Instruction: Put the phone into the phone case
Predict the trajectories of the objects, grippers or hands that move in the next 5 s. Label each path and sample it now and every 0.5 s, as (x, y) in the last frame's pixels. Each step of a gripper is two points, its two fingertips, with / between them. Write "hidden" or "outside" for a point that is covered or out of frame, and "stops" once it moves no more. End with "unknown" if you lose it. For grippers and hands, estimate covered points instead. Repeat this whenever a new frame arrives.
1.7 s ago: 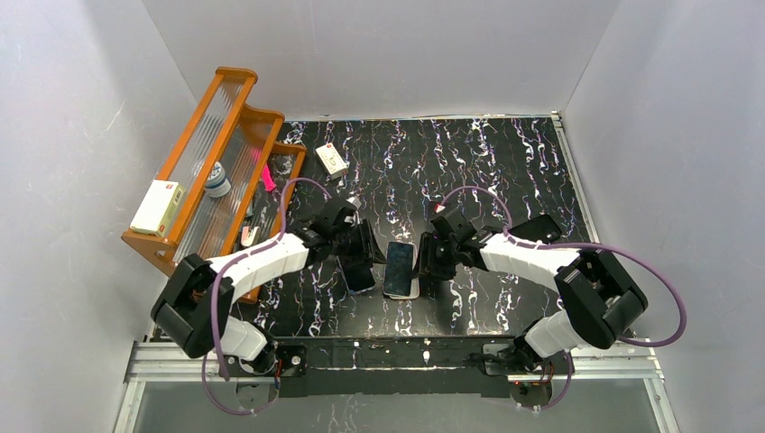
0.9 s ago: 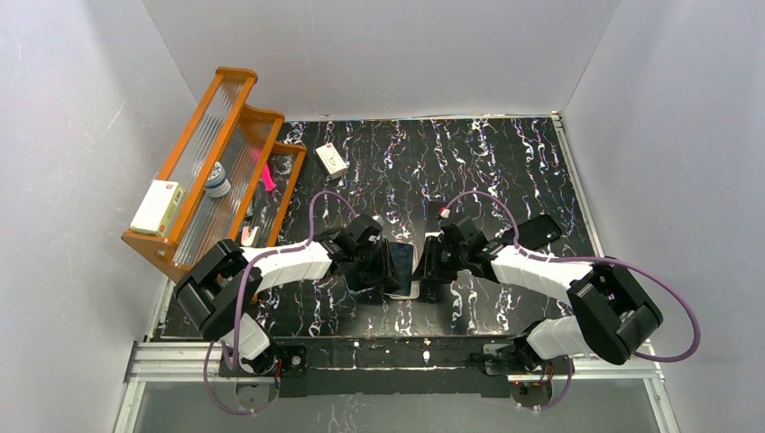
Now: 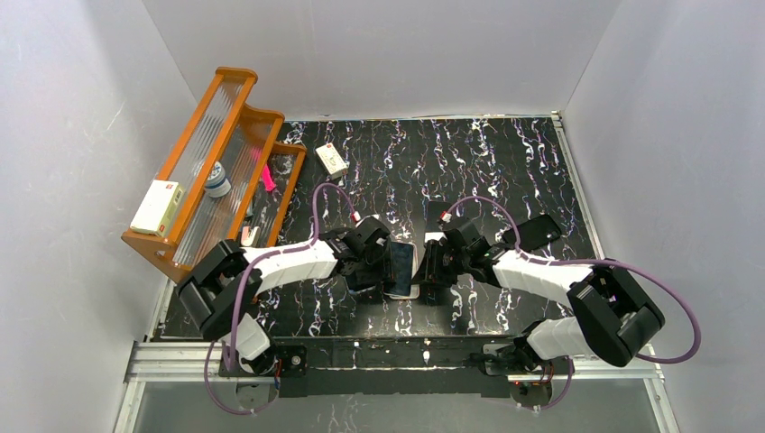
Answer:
dark blue-screened phone: (402, 268) (405, 270) (406, 271) (407, 272) (407, 273) (407, 273) (406, 273) (403, 271) (400, 269) (401, 265) (399, 251)
pale pink phone case: (404, 272) (407, 272) (408, 272) (408, 272) (407, 273) (407, 273) (406, 273) (404, 271) (401, 269) (401, 265) (399, 251)
robot's left gripper: (380, 280)/(394, 278) (393, 284)/(398, 283) (389, 289)/(401, 287) (396, 289)/(399, 288) (395, 290)/(400, 289) (381, 267)/(390, 262) (388, 273)/(393, 271) (389, 272)/(391, 271) (387, 274)/(390, 273) (381, 268)/(397, 260) (368, 221)/(390, 211)
robot's right gripper: (412, 281)/(420, 283) (411, 283)/(417, 285) (417, 281)/(423, 283) (417, 285)/(424, 286) (417, 284)/(423, 286) (416, 269)/(426, 273) (407, 265)/(420, 272) (405, 258)/(413, 268) (403, 262)/(408, 268) (406, 266)/(406, 266) (404, 246)/(404, 246)

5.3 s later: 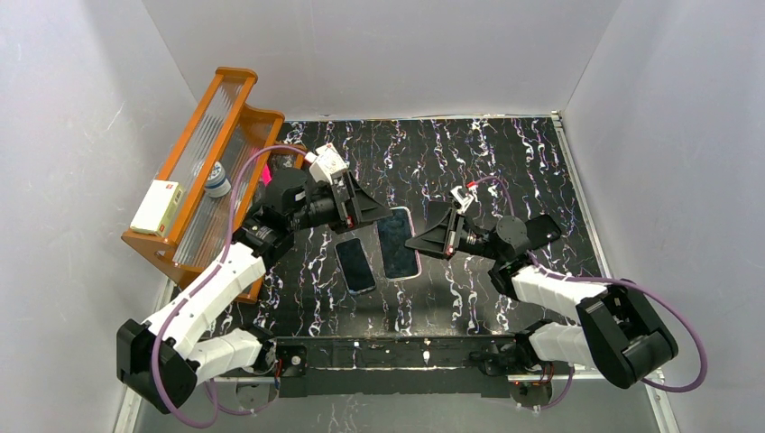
dark blue-screened phone: (398, 243) (400, 244) (398, 248) (398, 242) (396, 236) (394, 230) (394, 216) (394, 218) (392, 222) (390, 225) (390, 237)
pale pink phone case: (398, 243) (400, 244) (398, 248) (398, 242) (396, 236) (394, 230) (394, 216) (394, 218) (392, 222) (390, 225) (390, 237)
robot's left gripper: (373, 220)/(391, 211) (388, 219)/(390, 216) (387, 221)/(388, 218) (387, 211)/(389, 204) (385, 210)/(386, 209) (382, 213)/(387, 206) (378, 227)/(382, 219) (380, 231)/(382, 230) (373, 243)/(382, 234) (377, 245)/(379, 243) (368, 240)/(380, 231)
robot's right gripper: (405, 243)/(405, 243) (407, 244)/(407, 244) (403, 244)/(402, 246) (404, 239)/(404, 239) (405, 236)/(402, 238) (400, 230)/(400, 231) (403, 214)/(403, 214) (403, 215)/(403, 216) (401, 217)/(401, 218) (399, 224)/(399, 224) (396, 235)/(396, 235)

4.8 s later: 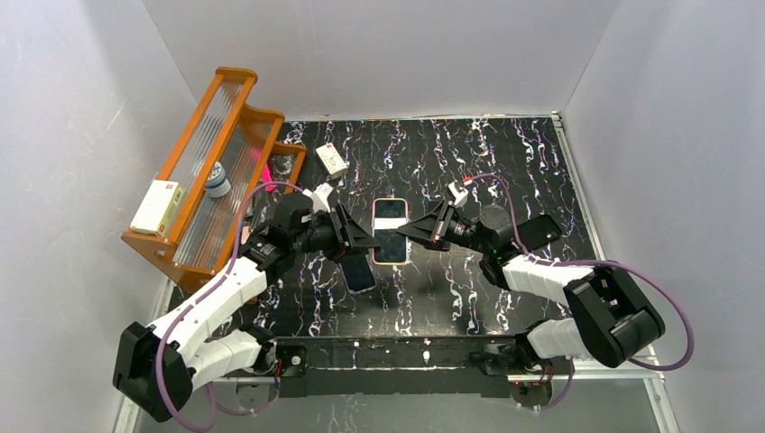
dark blue-screened phone: (390, 231) (390, 244) (391, 243) (392, 245) (393, 247) (389, 236) (385, 228) stops
pale pink phone case: (390, 231) (390, 244) (391, 243) (392, 245) (393, 247) (389, 236) (385, 228) stops
robot's left gripper: (369, 250)/(378, 243) (374, 225)/(381, 218) (377, 221)/(379, 220) (383, 227)/(384, 226) (376, 232)/(381, 230) (342, 231)/(370, 232) (325, 238)/(356, 246) (323, 240)/(354, 246) (324, 247)/(355, 250) (316, 246)/(350, 246) (309, 231)/(344, 228)
robot's right gripper: (397, 229)/(397, 230) (396, 241)/(396, 241) (396, 239)/(396, 241) (395, 227)/(395, 228) (394, 230)/(394, 230) (393, 216)/(394, 216) (386, 210)/(387, 210) (385, 209)/(387, 210) (389, 200)/(403, 207) (410, 206)/(436, 216) (436, 215)/(464, 226)

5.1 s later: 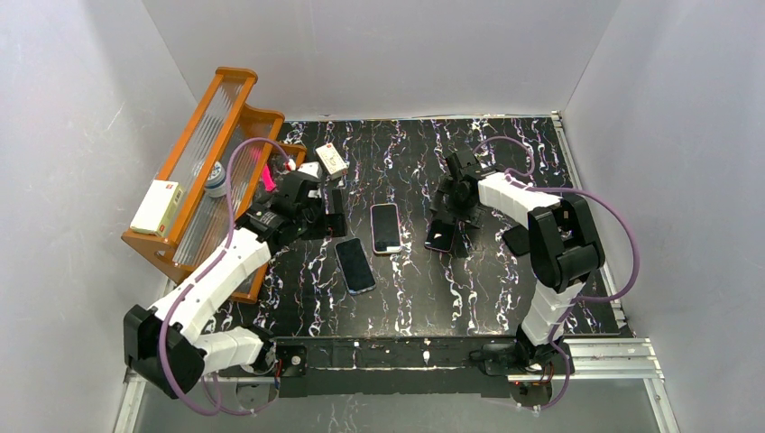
black phone case: (532, 234) (532, 234) (532, 234) (532, 234) (525, 231) (501, 225) (443, 267) (420, 286) stops
robot's right gripper: (437, 215)/(464, 227) (466, 207)/(491, 223) (506, 212)/(518, 223) (508, 226)/(516, 234) (510, 230)/(510, 230) (489, 220)/(489, 220) (429, 277)/(429, 277) (409, 301)/(409, 301) (401, 268)/(433, 270) (433, 222)/(463, 232) (433, 216)/(461, 226)

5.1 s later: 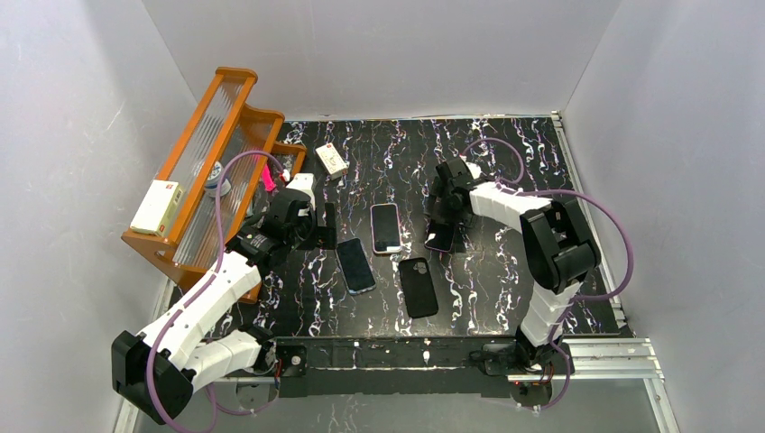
purple-edged phone: (442, 227) (441, 227) (440, 228) (446, 249) (436, 267) (416, 282) (414, 289) stops
robot's left gripper: (298, 232)/(334, 233) (298, 232)/(334, 233) (298, 232)/(334, 233) (300, 232)/(336, 233) (314, 238)/(347, 235) (321, 246)/(353, 241) (322, 246)/(353, 241) (322, 245)/(353, 240) (334, 252)/(360, 247) (371, 272)/(388, 268) (391, 287)/(402, 284)
robot's right gripper: (431, 215)/(459, 224) (430, 215)/(456, 222) (429, 220)/(453, 225) (435, 240)/(459, 243) (426, 247)/(450, 250) (402, 275)/(425, 274) (401, 282)/(424, 280) (403, 283)/(426, 281) (403, 276)/(427, 274) (424, 280)/(441, 282) (425, 290)/(437, 292)

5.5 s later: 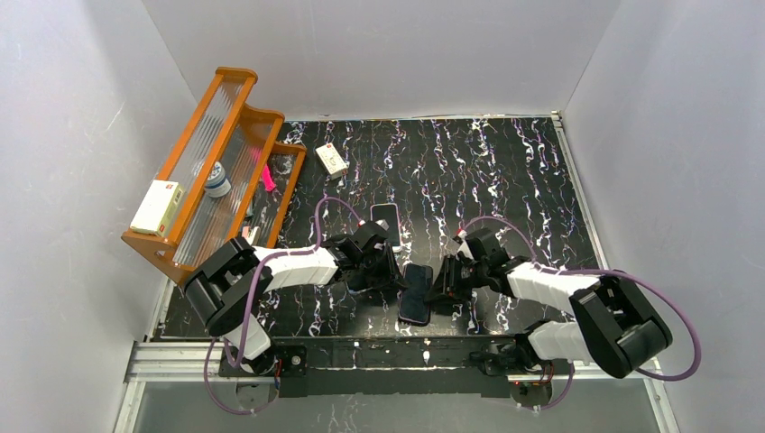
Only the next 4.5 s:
purple-edged phone: (415, 293) (415, 294) (414, 294) (413, 293) (411, 292) (409, 285) (403, 262) (404, 253) (405, 247) (405, 246)
black phone case: (416, 294) (415, 295) (414, 294) (413, 293) (411, 292) (409, 285) (403, 262) (404, 253) (405, 247) (405, 246)
robot's left gripper: (404, 286)/(406, 285) (400, 291)/(404, 290) (400, 295)/(402, 294) (399, 296)/(401, 295) (398, 297)/(400, 296) (394, 293)/(407, 289) (373, 235)/(398, 226) (383, 227)/(400, 216) (391, 227)/(398, 217) (395, 225)/(396, 223)
robot's right gripper: (424, 298)/(429, 301) (426, 293)/(432, 296) (424, 293)/(430, 296) (420, 292)/(425, 296) (417, 289)/(421, 293) (416, 288)/(416, 288) (411, 266)/(411, 266) (412, 251)/(412, 251) stops

